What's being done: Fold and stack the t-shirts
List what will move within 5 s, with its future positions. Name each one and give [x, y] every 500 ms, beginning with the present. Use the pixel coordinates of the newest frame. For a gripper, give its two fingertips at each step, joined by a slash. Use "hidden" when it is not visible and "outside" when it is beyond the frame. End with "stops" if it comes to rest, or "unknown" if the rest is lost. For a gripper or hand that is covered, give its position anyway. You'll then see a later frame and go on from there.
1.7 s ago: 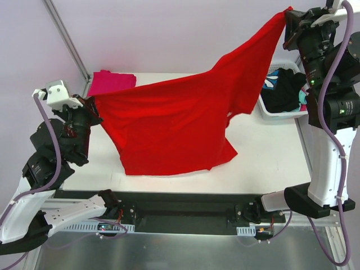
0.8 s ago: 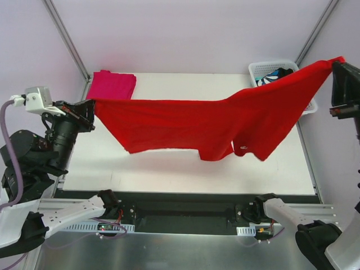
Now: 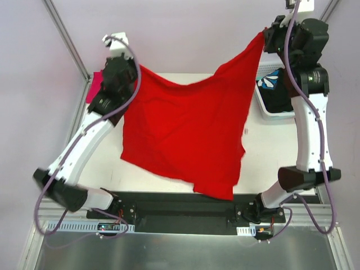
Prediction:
red t-shirt: [195, 125] [216, 53] [199, 87] [183, 119] [181, 123] [186, 119] [192, 89] [207, 76] [226, 89] [222, 83] [220, 76]
robot's left gripper: [128, 59]/[128, 59] [128, 10]/[128, 10] [132, 105]/[132, 105] [143, 145]/[143, 145] [139, 151]/[139, 151] [136, 126]/[136, 126] [141, 56]/[141, 56] [109, 24]/[109, 24] [89, 65]/[89, 65] [108, 49]/[108, 49] [123, 30]/[123, 30]
robot's right gripper: [267, 30]/[267, 30] outside [245, 103]/[245, 103] [222, 151]/[222, 151] [220, 160]/[220, 160] [233, 135]/[233, 135] [259, 53]/[259, 53] outside outside outside outside

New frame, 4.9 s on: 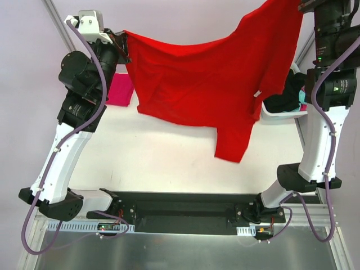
red t-shirt: [218, 78] [233, 62] [240, 105] [219, 119] [208, 88] [203, 46] [187, 112] [184, 152] stops
robot's left gripper: [124, 31]/[124, 31] [107, 44]/[107, 44] [86, 61]/[86, 61] [105, 49]/[105, 49] [134, 26]/[134, 26] [126, 17]/[126, 17] [139, 155]/[139, 155] [136, 164]/[137, 163] [131, 157]/[147, 147] [147, 137]/[161, 131] [153, 128]/[153, 128]
robot's right gripper: outside outside outside outside outside outside [225, 160]/[225, 160] [220, 162]/[234, 165] [219, 146]/[236, 149] [214, 113]/[224, 116] [210, 117]/[210, 117]

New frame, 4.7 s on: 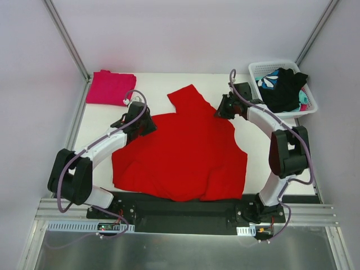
red t-shirt: [183, 153] [183, 153] [183, 153] [183, 153] [184, 152] [184, 152] [184, 152] [184, 151] [188, 146] [195, 134] [196, 131]
robot's left gripper: [153, 128]/[155, 127] [154, 131]/[154, 131] [154, 133]/[156, 132] [154, 130]/[163, 125] [144, 117]/[160, 109] [138, 115]/[153, 108] [136, 125]/[146, 121] [144, 129]/[144, 129] [153, 121]/[153, 121] [166, 105]/[166, 105] [155, 103]/[161, 99]
robot's right gripper: [214, 115]/[214, 115] [209, 119]/[209, 119] [212, 122]/[212, 122] [216, 120]/[216, 120] [219, 113]/[219, 113] [224, 108]/[224, 108] [209, 105]/[209, 105] [220, 114]/[220, 114] [229, 113]/[229, 113] [241, 104]/[241, 104] [235, 104]/[236, 104]

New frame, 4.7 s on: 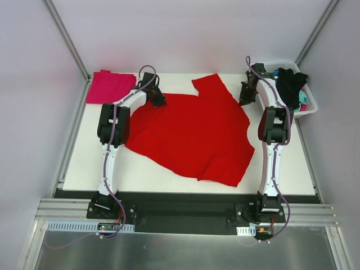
robot's left gripper: [166, 102]/[166, 102] [151, 104]/[159, 100] [148, 148]/[158, 145] [146, 150]/[156, 147] [147, 146]/[157, 143] [147, 146]/[158, 143] [147, 143]/[157, 139] [146, 142]/[157, 139] [146, 142]/[157, 139] [146, 140]/[157, 137] [148, 142]/[159, 139]
robot's right gripper: [240, 105]/[240, 105] [228, 113]/[229, 113] [231, 154]/[234, 155] [230, 158]/[233, 159] [228, 153]/[231, 154] [228, 154]/[228, 154] [219, 162]/[219, 162] [224, 199]/[224, 199] [223, 213]/[231, 210] [213, 185]/[219, 184] [222, 187]/[228, 187]

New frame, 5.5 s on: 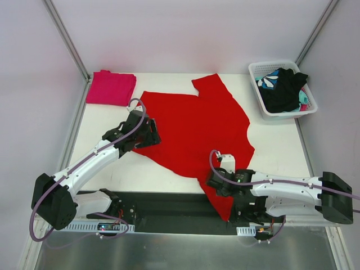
robot's left gripper: [149, 142]/[160, 139] [149, 142]/[160, 139] [149, 142]/[160, 139] [150, 140]/[161, 138] [152, 137]/[164, 135] [155, 131]/[164, 130] [145, 131]/[153, 129] [148, 132]/[153, 130] [149, 133]/[150, 132] [146, 133]/[152, 132] [148, 132]/[154, 131]
robot's right gripper: [218, 190]/[224, 190] [219, 194]/[221, 193] [216, 195]/[216, 195] [200, 213]/[200, 213] [196, 204]/[201, 203] [211, 176]/[216, 175] [219, 178]/[224, 178] [222, 178]/[227, 178] [225, 178]/[229, 178] stops

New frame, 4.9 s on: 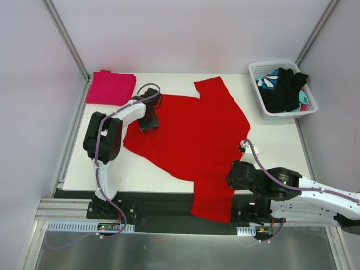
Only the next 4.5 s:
red t-shirt: [197, 143] [197, 143] [197, 143] [197, 143] [197, 143] [197, 143] [196, 144] [193, 146] stops
robot's left gripper: [148, 131]/[154, 130] [150, 132]/[151, 132] [147, 134]/[150, 133] [147, 134]/[149, 134] [149, 135]/[149, 135] [136, 145]/[136, 145] [129, 159]/[129, 159] [124, 174]/[124, 174] [111, 177]/[130, 172] [139, 142]/[157, 136]
robot's right gripper: [226, 178]/[230, 178] [228, 178]/[232, 178] [228, 178]/[231, 178] [227, 179]/[231, 178] [227, 179]/[231, 178] [225, 179]/[228, 179] [221, 181]/[225, 181] [217, 183]/[221, 182] [217, 183]/[223, 183] [229, 147]/[235, 148]

